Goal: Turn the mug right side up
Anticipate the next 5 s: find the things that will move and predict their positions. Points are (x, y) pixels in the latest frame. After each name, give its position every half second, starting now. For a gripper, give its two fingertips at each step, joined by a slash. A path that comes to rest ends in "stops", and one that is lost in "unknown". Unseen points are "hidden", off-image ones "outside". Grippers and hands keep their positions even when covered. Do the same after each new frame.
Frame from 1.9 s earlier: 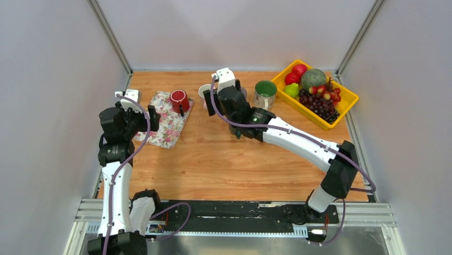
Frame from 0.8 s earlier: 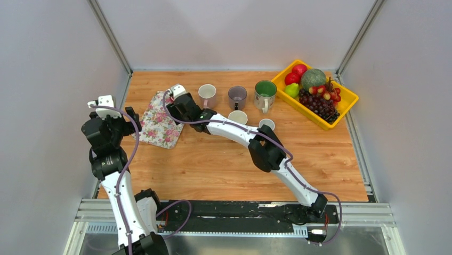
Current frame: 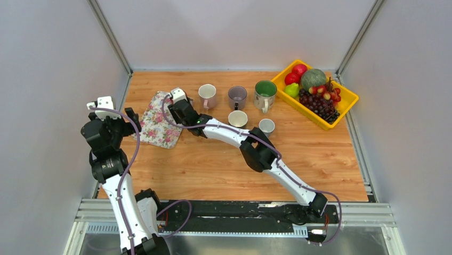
red mug: hidden hidden (177, 102) (170, 118) (164, 128) (163, 129) (163, 129) (163, 128) (162, 128) (161, 126) (164, 116)
robot's left gripper: (115, 117)/(136, 114) (114, 117)/(136, 114) (114, 117)/(135, 114) (114, 117)/(136, 114) (115, 117)/(137, 114) (115, 116)/(137, 114) (115, 116)/(137, 114) (115, 116)/(137, 114) (115, 116)/(137, 114) (116, 116)/(137, 114) (126, 115)/(145, 113)
robot's right gripper: (178, 113)/(186, 109) (180, 110)/(184, 108) (181, 110)/(183, 109) (178, 123)/(180, 122) (173, 135)/(175, 133) (170, 134)/(176, 126) (168, 132)/(174, 125) (168, 133)/(174, 127) (170, 131)/(171, 130) (169, 130)/(169, 130) (173, 118)/(173, 117)

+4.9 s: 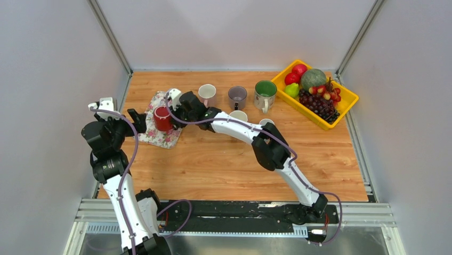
red mug: (163, 119) (168, 98) (180, 74) (188, 65) (189, 71) (186, 75) (182, 75) (179, 76) (177, 79) (175, 80) (173, 81)
robot's left gripper: (124, 115)/(144, 113) (137, 108)/(153, 107) (155, 105)/(163, 104) (186, 98)/(188, 100) (196, 90)/(195, 94) (195, 91)/(195, 94) (194, 91)/(194, 94) (190, 93)/(190, 94) (184, 94)/(185, 94) (181, 95)/(181, 96) (177, 96)/(178, 96)
robot's right gripper: (172, 121)/(173, 121) (178, 101)/(179, 101) (190, 80)/(191, 80) (201, 72)/(201, 72) (202, 78)/(202, 78) (198, 82)/(198, 82) (194, 84)/(194, 84) (190, 87)/(190, 87) (186, 91)/(186, 91) (183, 94)/(183, 93) (179, 101)/(179, 99)

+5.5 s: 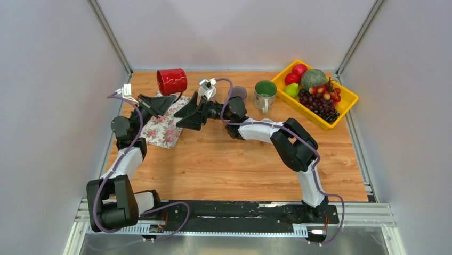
red mug: (172, 82) (174, 84) (175, 90) (180, 102) (190, 115) (192, 121) (193, 125) (200, 126) stops
robot's left gripper: (174, 95)/(175, 95) (175, 98)/(176, 98) (173, 102)/(174, 101) (180, 117)/(182, 118) (187, 128)/(190, 128) (187, 131)/(190, 132) (189, 137)/(191, 137) (197, 136)/(199, 136) (199, 133)/(201, 134) stops
robot's right gripper: (177, 122)/(175, 114) (187, 125)/(188, 114) (209, 117)/(212, 102) (227, 114)/(233, 97) (238, 108)/(247, 90) (244, 103)/(256, 86) stops

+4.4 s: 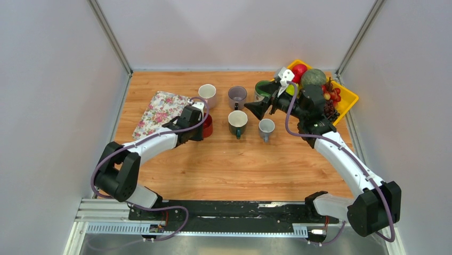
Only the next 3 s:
robot's left gripper: (200, 134)/(202, 135) (199, 134)/(204, 135) (199, 133)/(207, 134) (197, 131)/(212, 134) (185, 124)/(201, 126) (161, 104)/(179, 105) (139, 96)/(158, 96)
robot's right gripper: (245, 104)/(257, 87) (245, 103)/(258, 87) (245, 103)/(258, 87) (245, 103)/(258, 87) (248, 102)/(262, 85) (270, 89)/(291, 76) (330, 91)/(364, 91)

